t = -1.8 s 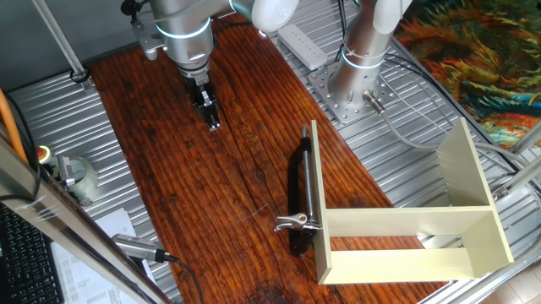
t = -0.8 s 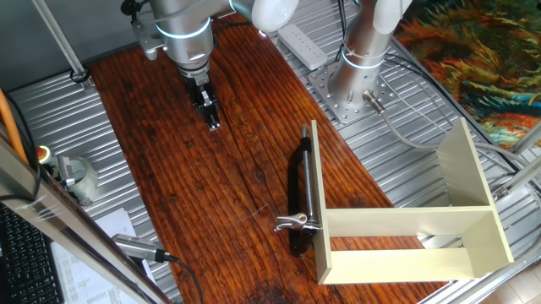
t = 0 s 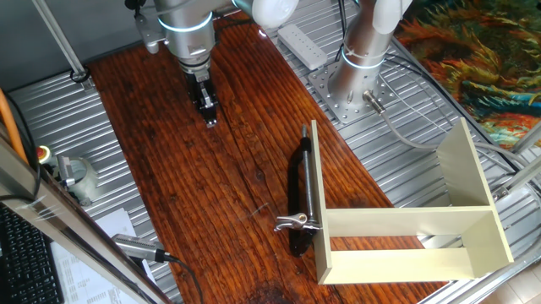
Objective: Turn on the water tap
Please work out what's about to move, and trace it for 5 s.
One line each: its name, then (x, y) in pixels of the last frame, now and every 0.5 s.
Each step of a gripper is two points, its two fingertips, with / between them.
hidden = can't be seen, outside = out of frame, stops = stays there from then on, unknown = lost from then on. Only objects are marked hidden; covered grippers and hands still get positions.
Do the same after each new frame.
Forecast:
gripper: (210, 125)/(201, 107) (207, 121)/(203, 114) (205, 117)/(205, 117) (205, 117)/(205, 117) (209, 125)/(209, 125) (214, 140)/(214, 140) (219, 147)/(219, 147) stops

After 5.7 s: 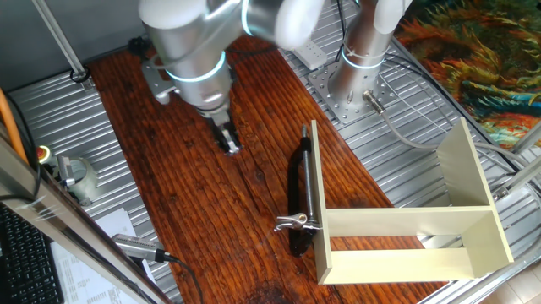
gripper: (232, 152)/(232, 152) (247, 165)/(247, 165) (249, 170)/(249, 170) (249, 170)/(249, 170) (257, 178)/(257, 178) (268, 195)/(268, 195) (279, 203)/(279, 203) stops

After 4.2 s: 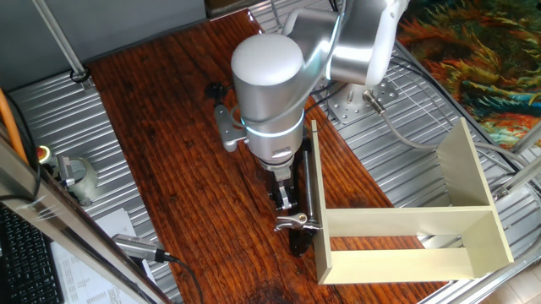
gripper: (280, 204)/(280, 204) (280, 204)/(280, 204) (280, 203)/(280, 203) (280, 205)/(280, 205) (282, 211)/(282, 211) (283, 211)/(283, 211) (282, 215)/(282, 215) (282, 216)/(282, 216) (283, 223)/(283, 223) (286, 228)/(286, 228) (289, 230)/(289, 230)

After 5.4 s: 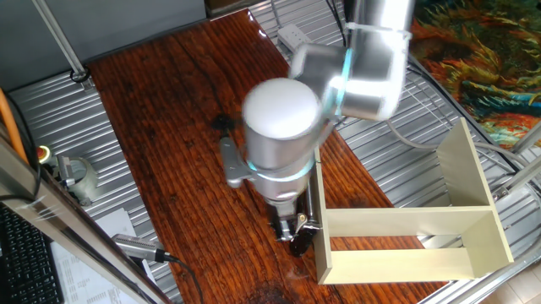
gripper: (283, 229)/(283, 229) (279, 235)/(279, 235) (286, 239)/(286, 239) (292, 237)/(292, 237) (298, 233)/(298, 233) (294, 231)/(294, 231) (293, 235)/(293, 235) (296, 239)/(296, 239) (297, 240)/(297, 240) (293, 237)/(293, 237) (278, 213)/(278, 213)

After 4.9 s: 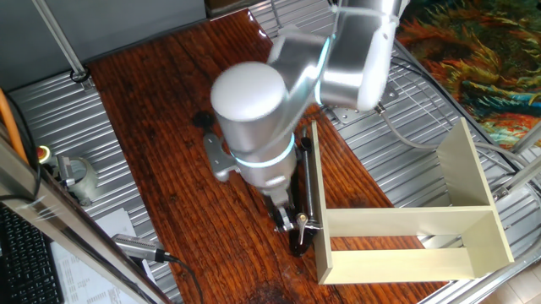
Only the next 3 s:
gripper: (281, 218)/(281, 218) (265, 195)/(265, 195) (262, 186)/(262, 186) (264, 177)/(264, 177) (266, 169)/(266, 169) stops

